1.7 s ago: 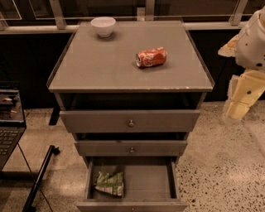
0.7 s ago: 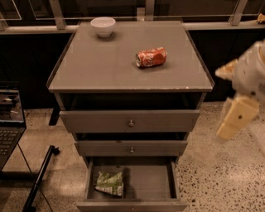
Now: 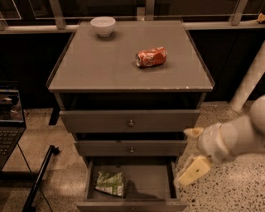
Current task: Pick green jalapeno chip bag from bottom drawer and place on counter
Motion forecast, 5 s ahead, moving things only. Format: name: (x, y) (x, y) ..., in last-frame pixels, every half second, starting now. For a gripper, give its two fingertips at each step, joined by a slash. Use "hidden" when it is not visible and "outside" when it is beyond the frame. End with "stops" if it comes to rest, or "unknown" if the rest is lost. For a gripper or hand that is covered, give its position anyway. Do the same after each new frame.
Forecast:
robot gripper with yellow fingers: (176, 184)/(185, 132) (163, 184)/(175, 140) (158, 188)/(172, 147) (154, 195)/(171, 155) (145, 204)/(165, 170) (138, 205)/(157, 175) (136, 206)/(155, 178) (135, 205)/(154, 179) (130, 201)/(148, 177) (124, 196)/(141, 174) (117, 193)/(134, 172)

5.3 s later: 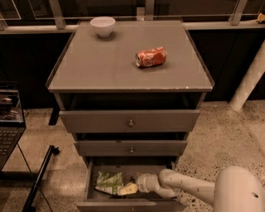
green jalapeno chip bag: (110, 183) (110, 183) (110, 183) (110, 184) (109, 184) (109, 183) (109, 183) (113, 182) (120, 178) (124, 175) (120, 172)
robot gripper with yellow fingers: (118, 193)/(136, 174) (114, 191)/(130, 174) (111, 188)/(124, 173) (109, 185)/(120, 174) (110, 182)/(117, 176) (111, 181)/(115, 177) (111, 181)/(115, 177) (116, 180)/(119, 176) (123, 175)/(127, 171) (127, 171)/(131, 167) (124, 169)/(127, 164)

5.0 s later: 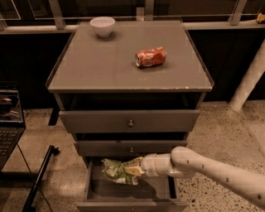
green jalapeno chip bag: (120, 172) (117, 170) (115, 166) (112, 154) (109, 142) (103, 126) (89, 102) (77, 88) (69, 85) (79, 70) (89, 51)
robot gripper with yellow fingers: (124, 169)/(127, 164) (120, 166)/(123, 161) (118, 163)/(123, 157) (116, 151)/(121, 145) (114, 139)/(119, 132) (108, 123)/(113, 115) (94, 100)/(100, 89) (83, 86)/(88, 74) (74, 82)/(79, 70) (83, 65)/(88, 53) (91, 45)/(97, 34)

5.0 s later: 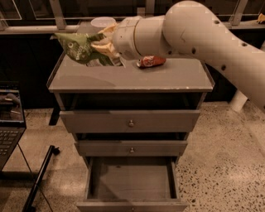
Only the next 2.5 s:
green jalapeno chip bag: (89, 51) (88, 47) (87, 46) (87, 46) (87, 48) (90, 64)
robot gripper with yellow fingers: (91, 45)/(97, 34) (90, 41)/(97, 31) (89, 40)/(96, 30) (88, 40)/(96, 29) (87, 41)/(96, 30) (88, 63)/(108, 22)

